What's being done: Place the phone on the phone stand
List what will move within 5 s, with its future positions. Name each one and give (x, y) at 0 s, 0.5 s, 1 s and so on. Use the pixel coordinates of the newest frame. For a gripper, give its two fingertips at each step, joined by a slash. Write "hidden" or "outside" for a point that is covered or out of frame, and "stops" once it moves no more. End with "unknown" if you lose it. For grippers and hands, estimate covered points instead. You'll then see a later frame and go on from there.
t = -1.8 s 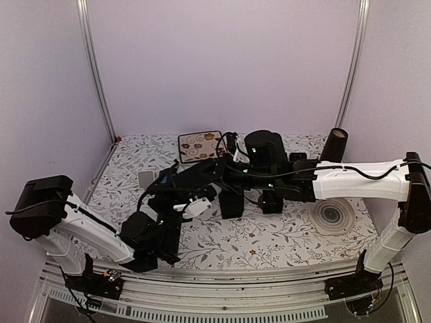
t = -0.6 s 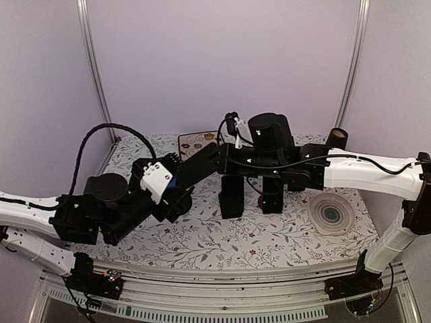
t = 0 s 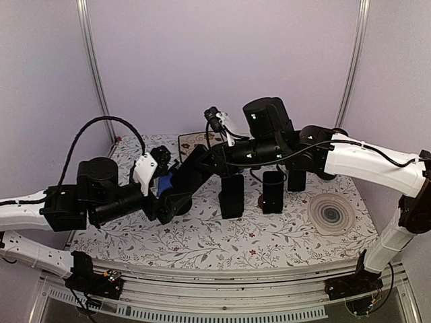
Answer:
black phone: (191, 171) (191, 180) (192, 182) (192, 182) (191, 180) (175, 176) (150, 171) (141, 170) (144, 172) stops
robot's left gripper: (168, 169)/(191, 194) (181, 172)/(204, 198) (184, 169)/(206, 194) (188, 171)/(206, 191) (187, 170)/(206, 189) (167, 170)/(187, 181) (135, 161)/(156, 161) (128, 163)/(146, 159) (133, 169)/(151, 165) (137, 167)/(154, 164) (137, 169)/(154, 167)
robot's right gripper: (197, 163)/(200, 162) (193, 176)/(195, 174) (191, 178)/(193, 176) (191, 177)/(193, 176) (187, 175)/(207, 167) (222, 144)/(248, 143) (239, 145)/(265, 147) (245, 145)/(269, 147) (245, 145)/(269, 146) (245, 146)/(269, 148) (243, 148)/(267, 150)

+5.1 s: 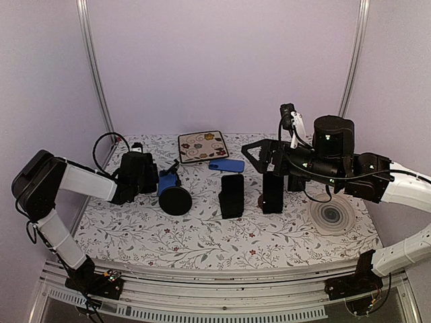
robot's left gripper: (137, 169)/(154, 168) (137, 170)/(154, 168) (136, 171)/(155, 169) (136, 169)/(155, 167) (136, 169)/(155, 167) (131, 162)/(154, 158) (147, 164)/(170, 166) (167, 169)/(185, 171) (172, 176)/(187, 177) (173, 178)/(187, 180) (176, 185)/(190, 187)
robot's right gripper: (243, 149)/(267, 150) (242, 150)/(266, 151) (241, 151)/(265, 151) (241, 151)/(265, 152) (241, 151)/(265, 152) (240, 151)/(265, 152) (240, 154)/(264, 155) (237, 159)/(261, 159) (240, 160)/(264, 159) (244, 159)/(268, 159) (246, 159)/(269, 160)

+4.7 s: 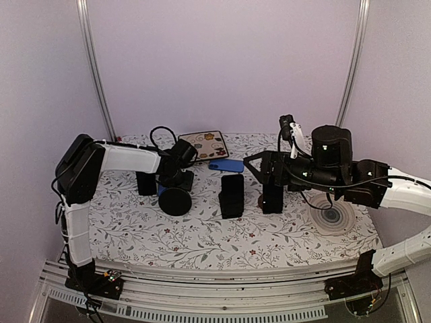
black round-base phone stand: (175, 191) (178, 195) (180, 198) (179, 197) (178, 196) (177, 188) (178, 190) (182, 203) (187, 213) (186, 215) (182, 217)
robot's left gripper: (174, 183)/(189, 185) (180, 185)/(193, 187) (186, 188)/(201, 191) (186, 188)/(198, 190) (189, 188)/(194, 189) (185, 162)/(190, 163) (182, 165)/(186, 166) (188, 177)/(192, 179) (187, 186)/(198, 189) (176, 192)/(201, 199) (169, 204)/(194, 212)
robot's right gripper: (245, 160)/(268, 160) (246, 159)/(269, 160) (246, 159)/(269, 160) (246, 159)/(269, 160) (246, 159)/(269, 160) (244, 160)/(267, 161) (223, 164)/(244, 164) (217, 172)/(238, 171) (222, 171)/(244, 169) (224, 174)/(247, 171) (225, 174)/(248, 171)

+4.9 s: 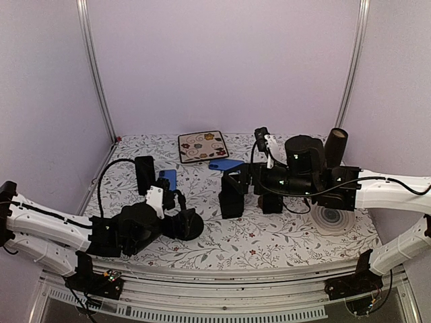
black round-base phone stand: (182, 217) (182, 217) (182, 217) (182, 217) (182, 217) (182, 217) (182, 217) (182, 217) (183, 219) (185, 221) (189, 224)
robot's left gripper: (169, 203)/(195, 211) (170, 204)/(194, 212) (165, 204)/(189, 212) (160, 208)/(182, 217) (155, 195)/(175, 204) (149, 180)/(171, 186) (157, 181)/(178, 190) (163, 188)/(182, 195) (167, 199)/(186, 206) (172, 201)/(190, 209) (173, 200)/(193, 206)
robot's right gripper: (225, 173)/(248, 171) (224, 176)/(247, 173) (218, 182)/(241, 176) (217, 182)/(241, 175) (217, 182)/(241, 175) (219, 181)/(243, 175) (223, 178)/(247, 172) (226, 180)/(250, 173) stops

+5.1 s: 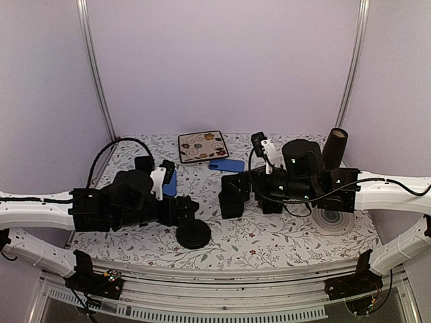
black round-base phone stand: (190, 225) (194, 226) (198, 227) stops
robot's left gripper: (178, 202)/(198, 206) (188, 205)/(212, 207) (177, 198)/(204, 199) (167, 183)/(194, 183) (166, 163)/(192, 163) (172, 162)/(197, 164) (174, 170)/(197, 172) (166, 189)/(189, 191) (163, 194)/(187, 194) (161, 196)/(185, 196) (159, 198)/(182, 198)
robot's right gripper: (226, 181)/(250, 174) (226, 181)/(250, 174) (226, 181)/(250, 174) (226, 181)/(250, 174) (235, 174)/(259, 168) (246, 167)/(270, 162) (250, 168)/(274, 164) (250, 170)/(273, 166) (248, 172)/(272, 167) stops

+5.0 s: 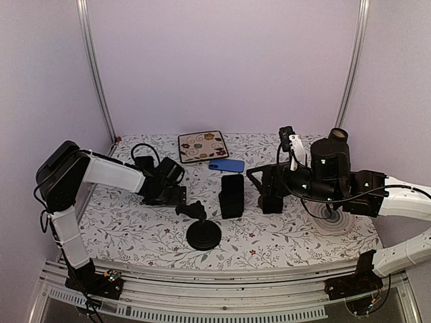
robot's left gripper: (159, 198)/(182, 198) (158, 197)/(181, 197) (159, 194)/(183, 194) (165, 190)/(188, 190) (166, 185)/(189, 183) (168, 183)/(189, 180) (170, 187)/(188, 186) (168, 193)/(191, 193) (167, 186)/(190, 186) (169, 183)/(188, 181) (173, 188)/(191, 188)

